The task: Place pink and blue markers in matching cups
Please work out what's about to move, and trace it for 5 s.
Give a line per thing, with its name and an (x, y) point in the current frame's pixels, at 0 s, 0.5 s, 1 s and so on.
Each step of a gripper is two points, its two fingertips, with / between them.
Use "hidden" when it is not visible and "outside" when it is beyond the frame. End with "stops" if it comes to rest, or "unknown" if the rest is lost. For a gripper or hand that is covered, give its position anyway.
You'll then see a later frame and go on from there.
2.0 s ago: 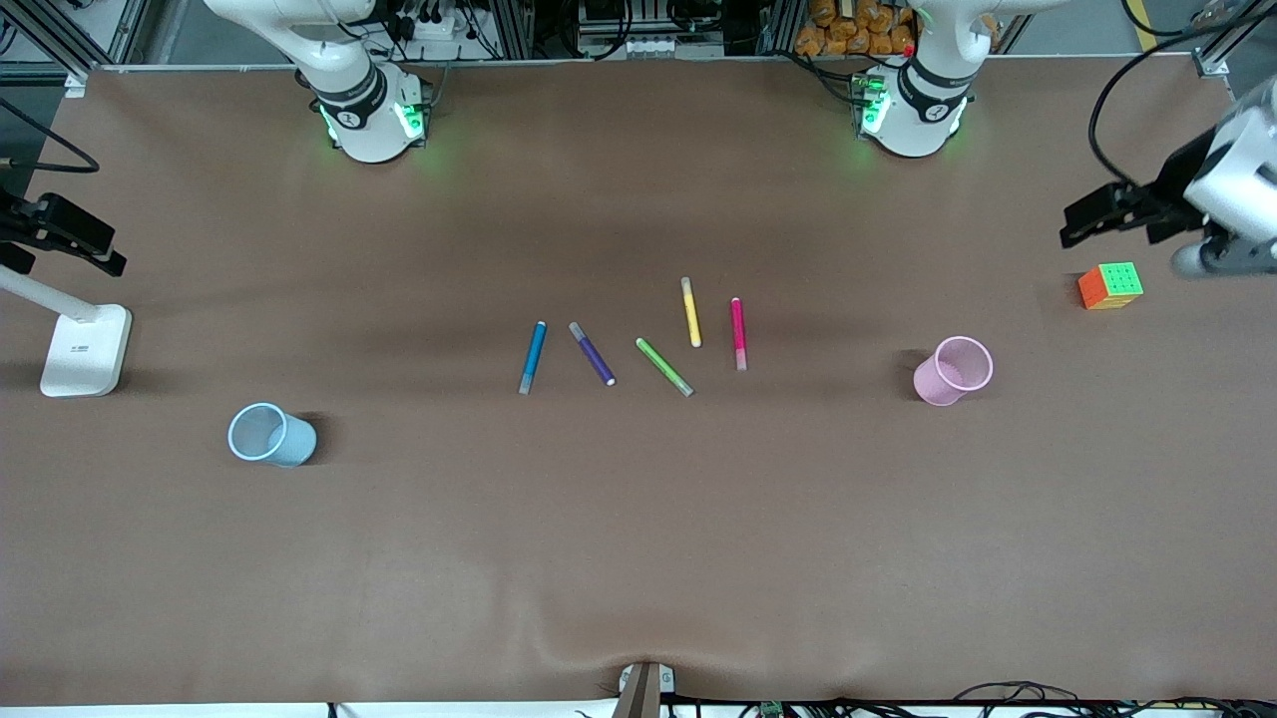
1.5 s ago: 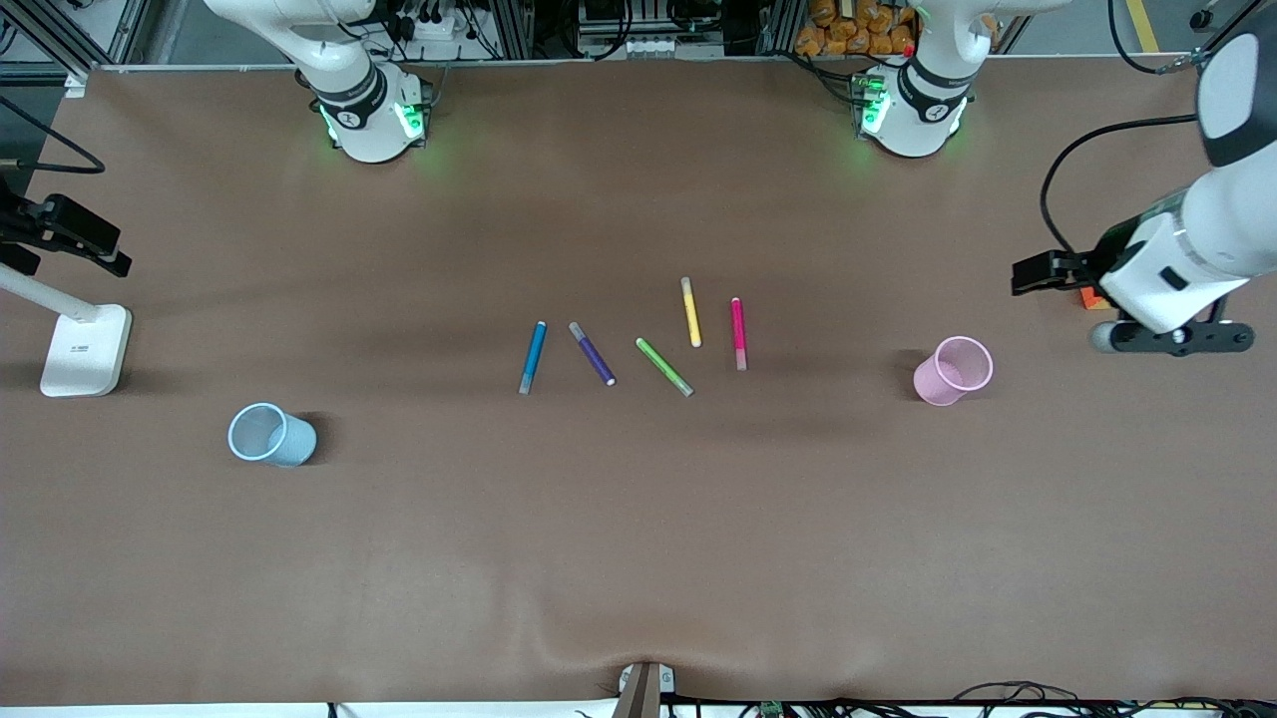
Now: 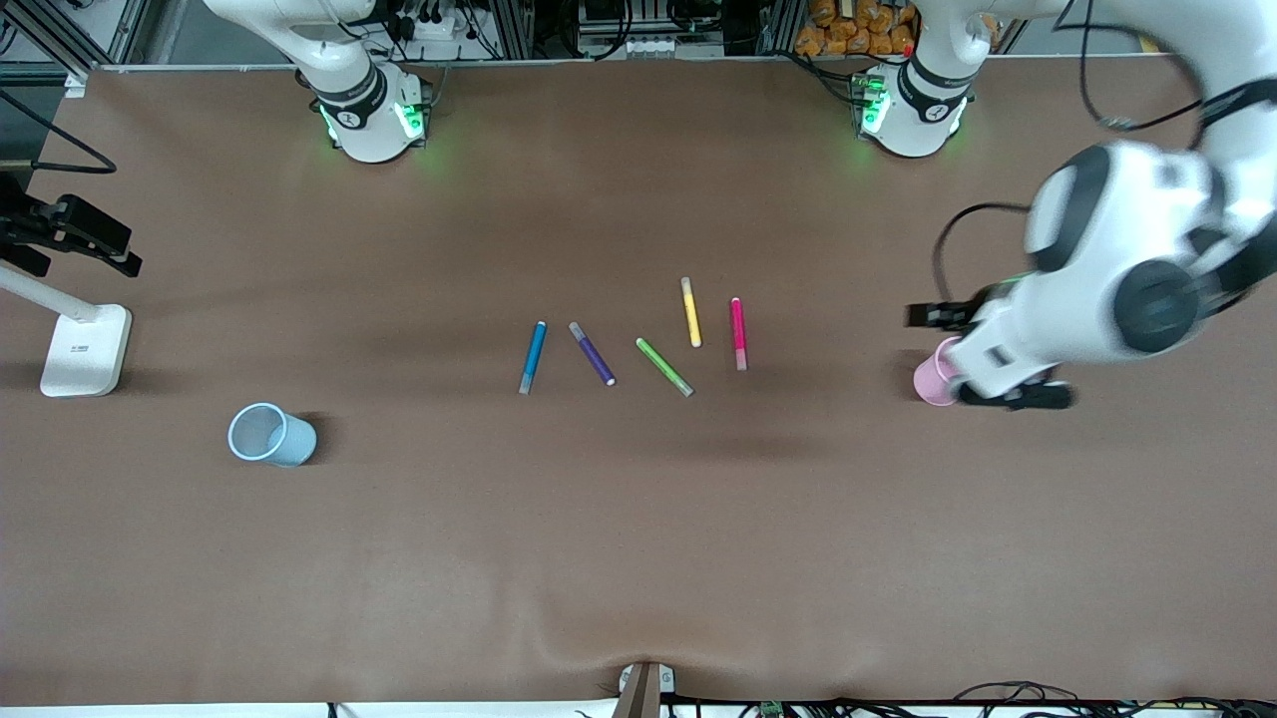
robot's left gripper: (923, 318)/(992, 321) (876, 336)/(940, 336) (840, 331)/(903, 329) (787, 337)/(846, 332) (744, 342)/(798, 335) (725, 347)/(775, 338) (723, 353)/(766, 345) (728, 353)/(760, 347) (738, 351)/(749, 349) stops
robot's right gripper: (49, 269)/(134, 269) (51, 269)/(136, 269) (58, 268)/(143, 267) (59, 268)/(143, 267) (59, 268)/(144, 267) (60, 268)/(145, 267) (61, 268)/(145, 267) (71, 270)/(155, 268) (72, 271)/(157, 269) (75, 271)/(159, 269) (108, 277)/(192, 271)

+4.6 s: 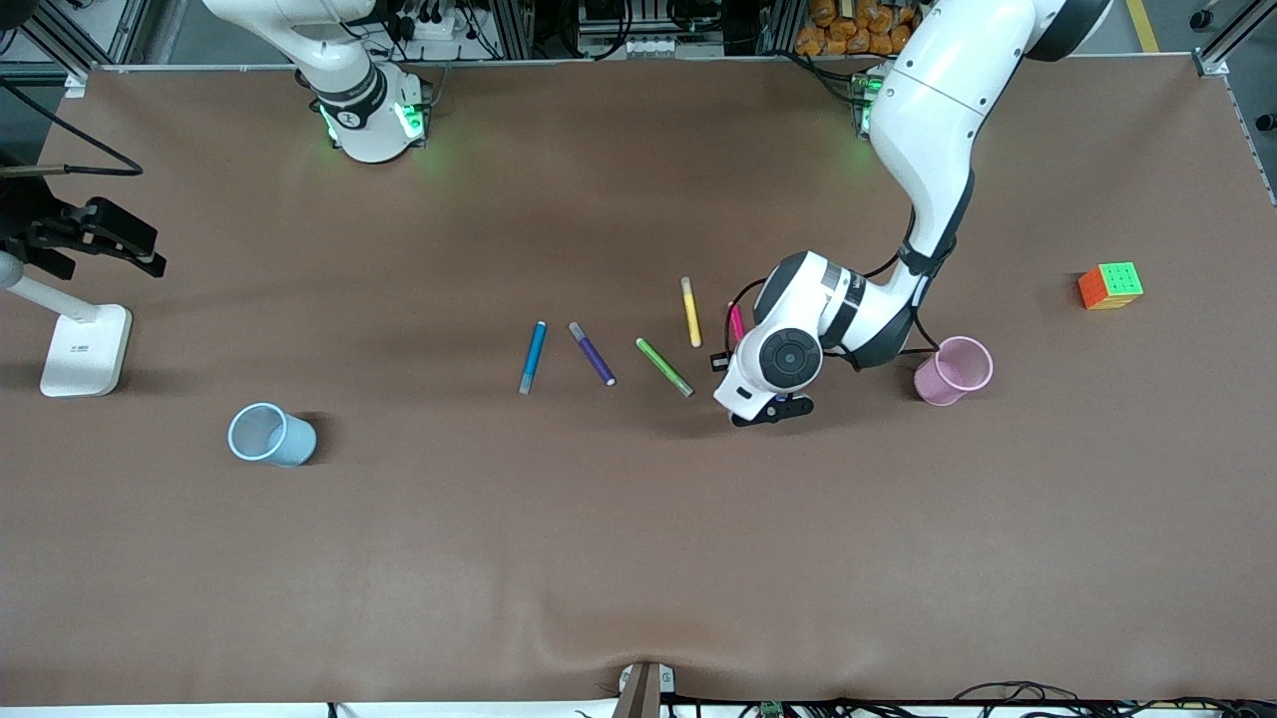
pink marker: (742, 335) (743, 336) (772, 344) (854, 359) (938, 367) (1000, 372) (1059, 377) (1057, 375) (1049, 373) (1028, 373) (1006, 373)
blue marker: (533, 357) (533, 357) (533, 357) (533, 357) (533, 357) (533, 357) (533, 357) (533, 357) (526, 363) (504, 384) (482, 404)
robot's left gripper: (738, 355)/(747, 353) (738, 355)/(747, 353) (761, 366)/(770, 364) (873, 386)/(883, 382) (949, 395)/(960, 391) (1040, 400)/(1050, 394) (1082, 398)/(1093, 392) (1097, 396)/(1107, 389) (1074, 391)/(1082, 383) (1039, 388)/(1046, 379) (1029, 384)/(1034, 375)
robot's right gripper: (75, 271)/(159, 269) (129, 282)/(211, 274) (254, 329)/(328, 313) (361, 378)/(424, 364) (417, 409)/(474, 401) (475, 388)/(528, 386) (499, 369)/(549, 366) (502, 370)/(550, 367) (516, 375)/(536, 374) (519, 386)/(529, 386) (484, 416)/(494, 412)

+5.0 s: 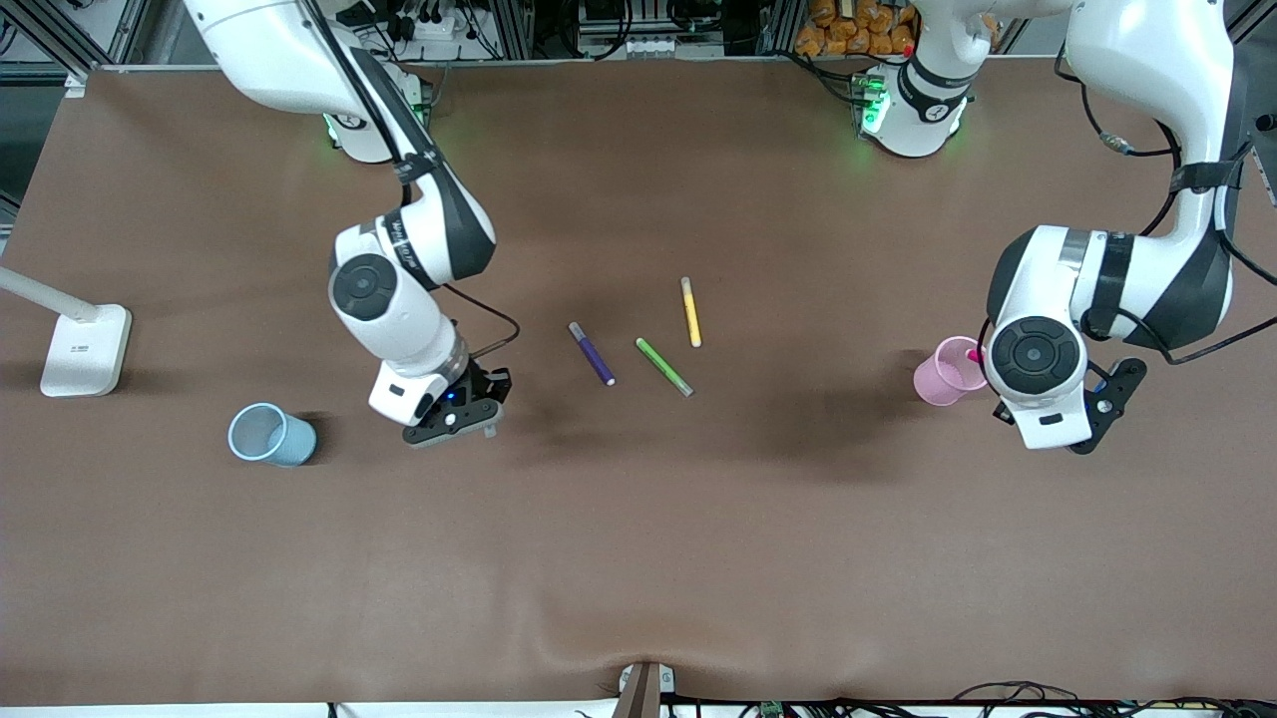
pink marker: (1006, 373) hidden hidden hidden hidden (958, 375) stops
blue marker: (481, 405) (440, 442) (388, 433) (336, 423) (288, 425) (259, 428) (263, 431) stops
robot's left gripper: (1029, 384)/(1034, 375) (1017, 380)/(1022, 371) (1005, 381)/(1009, 372) (997, 386)/(1005, 368) (1000, 421)/(1028, 366) (1049, 428)/(1094, 375) (1077, 394)/(1133, 347) (1149, 317)/(1218, 288) (1158, 259)/(1239, 247) (1119, 228)/(1203, 221) (1109, 235)/(1191, 228)
robot's right gripper: (482, 417)/(492, 413) (446, 455)/(456, 449) (403, 452)/(412, 443) (357, 430)/(363, 420) (312, 423)/(315, 411) (285, 441)/(287, 429) (280, 436)/(282, 425) (282, 439)/(284, 428) (270, 437)/(272, 426) (267, 448)/(273, 411) (241, 464)/(253, 402)

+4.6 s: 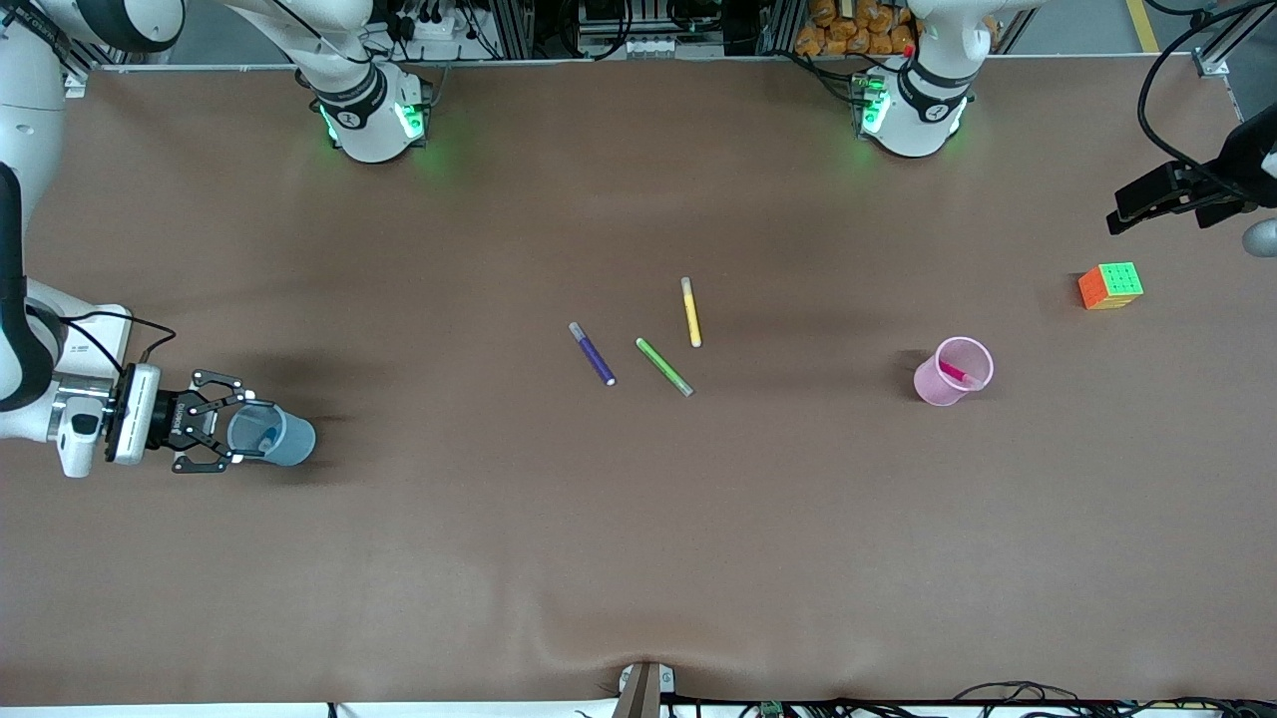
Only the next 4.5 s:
robot's left gripper: (1116, 229)/(1199, 222) (1109, 235)/(1191, 228) (1090, 226)/(1174, 221) (1096, 225)/(1182, 220) (1102, 230)/(1188, 225) (1092, 233)/(1175, 228) (1096, 215)/(1181, 211) stops
robot's right gripper: (264, 451)/(272, 407) (243, 464)/(255, 401) (247, 449)/(271, 386) (214, 404)/(257, 345) (177, 370)/(230, 320) (129, 341)/(193, 314) (80, 308)/(152, 298) (88, 281)/(165, 274) (83, 254)/(161, 249) (80, 249)/(159, 244)

